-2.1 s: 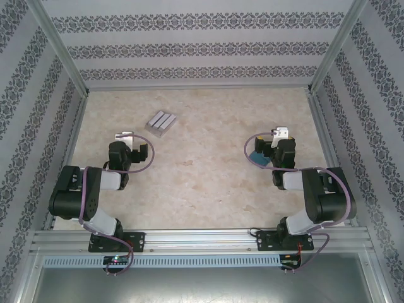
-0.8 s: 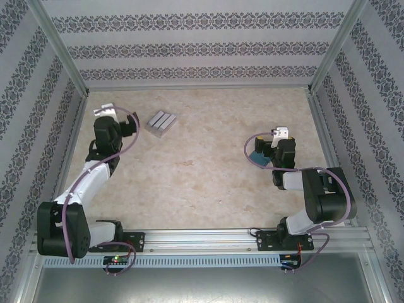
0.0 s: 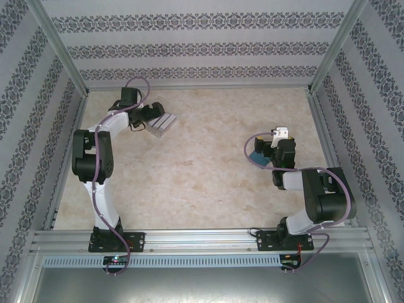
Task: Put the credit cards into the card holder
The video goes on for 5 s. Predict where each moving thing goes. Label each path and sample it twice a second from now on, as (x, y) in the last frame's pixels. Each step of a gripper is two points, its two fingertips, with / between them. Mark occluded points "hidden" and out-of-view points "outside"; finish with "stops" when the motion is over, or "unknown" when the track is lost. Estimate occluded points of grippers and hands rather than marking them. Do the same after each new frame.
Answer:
clear card rack with cards: (161, 124) (181, 130) (187, 129) (187, 129) (191, 130) (211, 135) (225, 134) (225, 134) (222, 134) (219, 135) (214, 136)
red and white credit card: hidden hidden (181, 132) (181, 132) (186, 134) (213, 139) hidden hidden hidden (227, 133) (223, 134)
robot's left gripper: (145, 120)/(161, 112) (174, 133)/(191, 127) (199, 122)/(217, 121) (169, 117)/(186, 114) (178, 128)/(194, 126) (200, 139)/(216, 137) (224, 138)/(240, 137) (224, 130)/(242, 134) (203, 119)/(220, 119) (211, 136)/(226, 135) (182, 137)/(199, 133)
robot's right gripper: (261, 137)/(282, 137) (261, 137)/(282, 137) (261, 137)/(282, 137) (260, 137)/(281, 137) (260, 137)/(281, 137) (260, 137)/(281, 137) (260, 137)/(281, 137) (264, 132)/(285, 133) (243, 121)/(254, 129) (229, 114)/(236, 123) (207, 114)/(216, 123)

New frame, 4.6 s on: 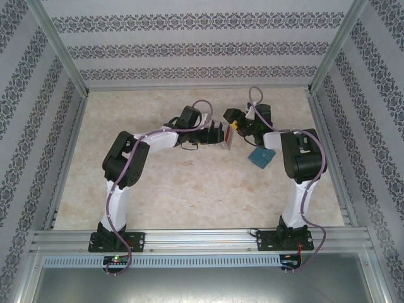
clear card rack with cards: (218, 135) (213, 136) (208, 137) stops
teal folding card holder: (261, 157) (261, 157) (261, 157) (261, 157) (259, 157) (259, 157) (259, 157) (251, 159) (239, 161) (232, 159) (227, 164)
red and white credit card: (227, 133) (222, 134) (217, 134) stops
robot's left gripper: (208, 140)/(223, 139) (174, 137)/(191, 133) (173, 158)/(193, 160) (172, 157)/(192, 162) (171, 160)/(191, 163) (172, 161)/(192, 163) (173, 161)/(192, 164) (173, 161)/(192, 164) (177, 163)/(196, 164) (186, 168)/(203, 169) (183, 164)/(200, 165)
robot's right gripper: (223, 114)/(231, 123) (211, 116)/(221, 124) (257, 137)/(272, 146) (254, 148)/(274, 156) (250, 154)/(267, 159) (240, 160)/(260, 164) (258, 151)/(276, 163) (251, 148)/(266, 158) (230, 163)/(244, 167) (232, 161)/(245, 164) (230, 162)/(237, 162)

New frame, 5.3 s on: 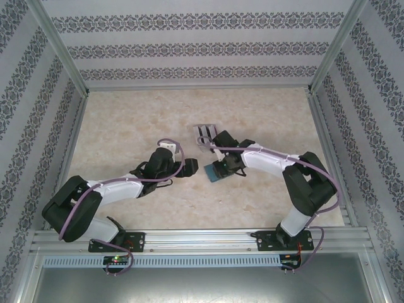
teal folding card holder: (217, 171) (209, 179) (211, 179) (211, 179) (213, 181) (213, 181) (213, 180) (210, 179) stops
robot's left gripper: (178, 162)/(196, 163) (184, 171)/(197, 170) (194, 178)/(205, 178) (198, 185)/(203, 185) (202, 188)/(203, 188) (204, 186)/(211, 186) (201, 185)/(211, 184) (198, 185)/(207, 183) (200, 185)/(200, 185) stops
robot's right gripper: (219, 173)/(223, 170) (217, 180)/(226, 177) (218, 177)/(225, 181) (213, 169)/(219, 173) (215, 172)/(223, 176) (219, 180)/(228, 183) (218, 179)/(224, 181) (214, 177)/(219, 180) (209, 178)/(215, 180) (207, 177)/(215, 177) (206, 178)/(212, 178)

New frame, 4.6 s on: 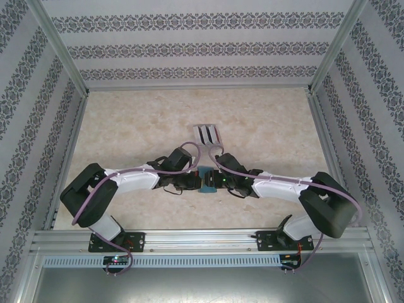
robot's left gripper: (201, 186)/(201, 186) (200, 184)/(200, 184) (202, 187)/(203, 187) (201, 184)/(202, 184) (196, 185)/(206, 185) (192, 180)/(202, 176) (189, 179)/(199, 174) (186, 178)/(196, 173) (184, 177)/(195, 171) (184, 177)/(190, 175) (183, 177)/(185, 176)
robot's right gripper: (207, 178)/(215, 178) (206, 177)/(212, 177) (206, 182)/(213, 182) (213, 177)/(214, 177) (219, 175)/(220, 175) (211, 172)/(211, 172) (203, 168)/(203, 168) (204, 169)/(204, 170) (203, 169)/(203, 169) (207, 169)/(208, 169) (215, 158)/(223, 158)

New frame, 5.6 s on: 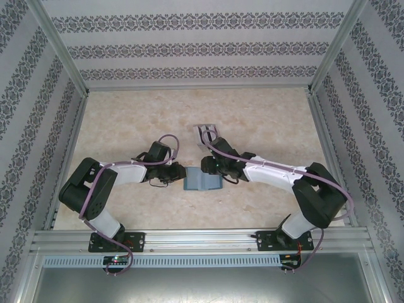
clear card rack with cards: (208, 137) (208, 137) (208, 137) (208, 137) hidden hidden hidden hidden (218, 136) stops
red and white credit card: (217, 134) hidden hidden hidden hidden hidden hidden hidden (212, 179) (209, 181) (208, 179)
robot's right gripper: (204, 165)/(212, 165) (197, 137)/(206, 137) (192, 138)/(204, 135) (200, 136)/(210, 133) (204, 135)/(212, 130) (206, 132)/(211, 129) (206, 133)/(206, 133) (209, 147)/(209, 147) (216, 178)/(217, 178) (213, 179)/(213, 179) (212, 177)/(213, 177)

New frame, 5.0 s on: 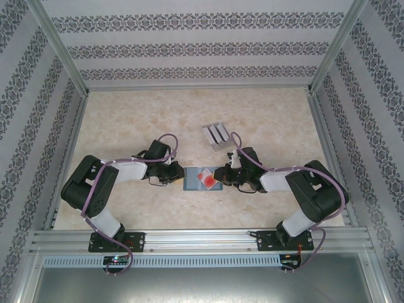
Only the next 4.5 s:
red and white credit card: (208, 179) (206, 179) (205, 178) (204, 177) (202, 178) (201, 178) stops
robot's right gripper: (212, 177)/(213, 177) (210, 176)/(210, 176) (210, 178)/(212, 179) (210, 177)/(210, 177) (205, 177)/(207, 179) (206, 179)/(207, 180) (202, 178)/(205, 180) (204, 181)/(206, 182) (202, 181)/(205, 182) (208, 181)/(215, 184)

